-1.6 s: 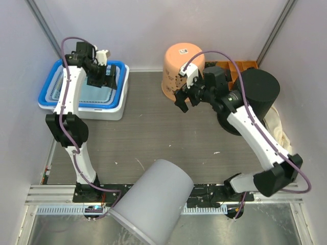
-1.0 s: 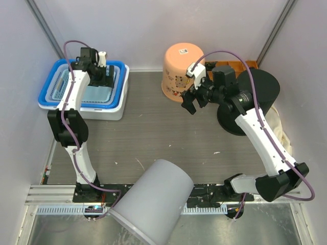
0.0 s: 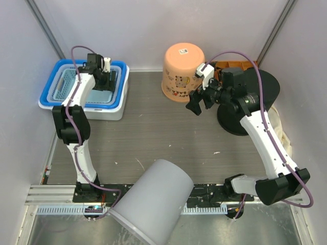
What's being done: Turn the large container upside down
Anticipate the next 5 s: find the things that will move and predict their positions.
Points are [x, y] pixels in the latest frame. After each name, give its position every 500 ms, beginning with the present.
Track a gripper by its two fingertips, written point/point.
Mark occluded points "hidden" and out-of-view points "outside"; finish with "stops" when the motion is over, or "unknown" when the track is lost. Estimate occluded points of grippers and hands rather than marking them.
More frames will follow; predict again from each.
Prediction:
light blue perforated basket: [85, 88] [84, 88] [84, 88] [79, 55] [123, 56] [151, 69] [167, 91] [180, 121] [193, 137] [192, 144] [192, 146]
left gripper: [114, 91]/[105, 90] [113, 90]/[107, 90] [113, 89]/[109, 90] [102, 65]/[98, 68] [124, 57]/[122, 59] [142, 58]/[140, 60] [157, 75]/[156, 77] [171, 99]/[170, 101] [173, 115]/[170, 117] [169, 118]/[157, 117] [142, 107]/[132, 104]
right gripper: [198, 115]/[208, 108] [200, 115]/[211, 108] [203, 114]/[213, 108] [204, 114]/[215, 108] [215, 110]/[225, 109] [227, 108]/[237, 110] [237, 107]/[248, 108] [239, 107]/[251, 107] [236, 109]/[247, 107] [229, 109]/[240, 112] [206, 114]/[218, 122]

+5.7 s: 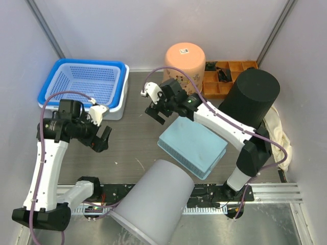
light blue perforated basket: [192, 146] [193, 148] [204, 155] [218, 157] [240, 160] [249, 157] [251, 160] stops
grey plastic bin: [153, 204] [153, 204] [153, 204] [153, 204] [153, 204] [152, 203] [152, 203] [151, 203] [149, 202] [147, 201] [145, 200]
left gripper: [106, 149]/[97, 152] [109, 147]/[99, 151] [111, 146]/[100, 150] [112, 146]/[100, 150] [113, 146]/[100, 149] [113, 145]/[99, 146] [101, 123]/[92, 125] [109, 101]/[96, 101] [121, 88]/[106, 89] [120, 86]/[106, 89] [117, 84]/[103, 87]
right gripper: [163, 124]/[170, 116] [165, 136]/[172, 128] [175, 151]/[181, 143] [190, 163]/[193, 153] [208, 170]/[210, 159] [216, 171]/[215, 161] [215, 162]/[213, 152] [208, 141]/[209, 132] [210, 131]/[214, 122] [212, 134]/[217, 126] [211, 137]/[216, 129]

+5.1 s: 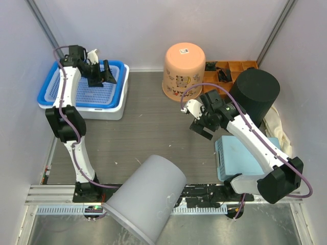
left gripper: [116, 83]/[103, 87] [117, 85]/[104, 88] [117, 86]/[104, 89] [116, 87]/[104, 91] [112, 89]/[100, 94] [113, 89]/[101, 94] [116, 89]/[104, 93] [121, 89]/[107, 92] [122, 88]/[108, 91] [122, 87]/[109, 90] [119, 88]/[106, 92]

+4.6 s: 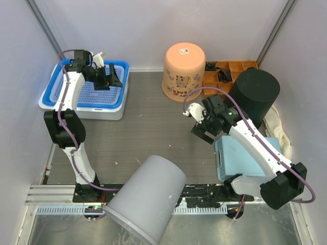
left gripper: [122, 87]/[109, 90] [119, 89]/[106, 92] [120, 92]/[106, 94] [119, 96]/[107, 96] [116, 100]/[108, 98] [113, 98]/[104, 95] [113, 96]/[102, 92] [117, 98]/[106, 95] [120, 99]/[108, 96] [122, 100]/[110, 97] [121, 99]/[113, 97]

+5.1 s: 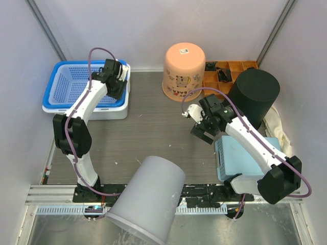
white perforated basket: [87, 86] [85, 82] [84, 82] [90, 78] [92, 85] [92, 89] [97, 88] [103, 92] [102, 91] [101, 91] [116, 82]
blue plastic tub: [86, 86] [84, 82] [84, 83] [88, 83] [90, 86] [91, 89] [92, 92] stops
large white tub: [88, 92] [86, 89] [86, 89] [86, 89] [88, 92] [89, 94] [91, 97] [91, 97] stops
left gripper: [120, 99]/[113, 97] [117, 96]/[112, 95] [112, 96]/[108, 94] [106, 88]/[102, 86] [110, 100]/[106, 99] [111, 108]/[107, 107] [105, 106]/[101, 106] [100, 109]/[96, 110] [99, 114]/[93, 112] [98, 118]/[90, 115] [80, 114]/[67, 112]
right gripper: [212, 142]/[217, 134] [212, 142]/[217, 134] [212, 142]/[217, 134] [212, 142]/[217, 134] [213, 142]/[217, 134] [203, 129]/[208, 120] [169, 98]/[171, 86] [138, 96]/[134, 65] [128, 97]/[126, 78] [118, 99]/[117, 91] [125, 84]/[125, 81]

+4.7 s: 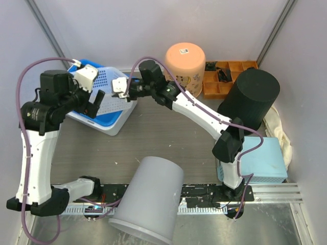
white perforated basket: [101, 90] [130, 73] [165, 86] [170, 114] [169, 130] [169, 141] [167, 143] [167, 143] [172, 141] [192, 124] [194, 122]
grey plastic bin: [149, 201] [150, 201] [150, 201] [150, 203] [150, 206] [150, 210] [152, 211] [154, 211] [158, 212] [164, 213] [165, 213]
black cylindrical bin: [249, 102] [249, 102] [249, 102] [249, 102] [249, 102] [249, 102] [249, 102] [249, 102] [249, 102] [257, 102] [258, 102]
left gripper: [95, 117]/[84, 113] [66, 111]/[52, 111] [62, 104]/[48, 105] [65, 106]/[51, 106] [68, 106]/[54, 107] [71, 106]/[56, 107] [74, 113]/[60, 114] [80, 127]/[66, 128] [84, 136]/[70, 137] [85, 136]/[71, 137] [83, 108]/[68, 109]
right gripper: [113, 96]/[113, 93] [135, 73]/[136, 69] [172, 79]/[173, 77] [183, 94]/[185, 92] [191, 108]/[195, 109] [199, 121]/[207, 126] [177, 131]/[190, 134] [133, 149]/[152, 146] [138, 167]/[156, 159] [152, 137]/[170, 133] [154, 110]/[158, 102]

